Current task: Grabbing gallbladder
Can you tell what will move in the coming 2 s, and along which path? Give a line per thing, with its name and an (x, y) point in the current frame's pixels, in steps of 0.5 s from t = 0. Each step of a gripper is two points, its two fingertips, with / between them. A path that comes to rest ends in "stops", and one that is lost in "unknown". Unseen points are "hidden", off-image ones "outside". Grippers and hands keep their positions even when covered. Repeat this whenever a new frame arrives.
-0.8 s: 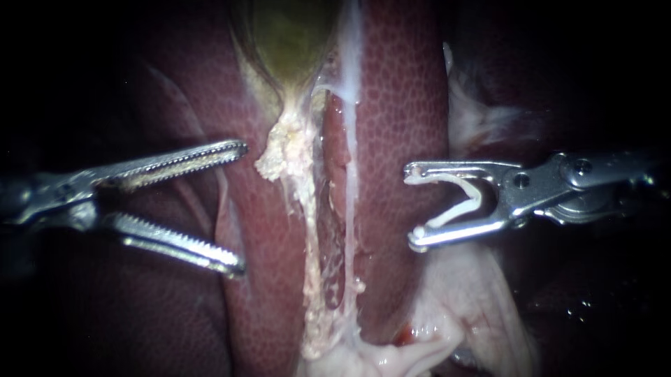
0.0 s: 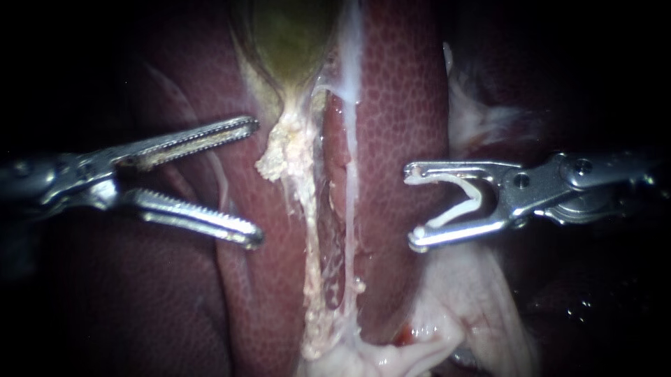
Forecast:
left gripper: (256, 125)/(260, 240) (275, 136)/(278, 202) (295, 147)/(296, 165) (273, 130)/(274, 138) (240, 106)/(241, 114)

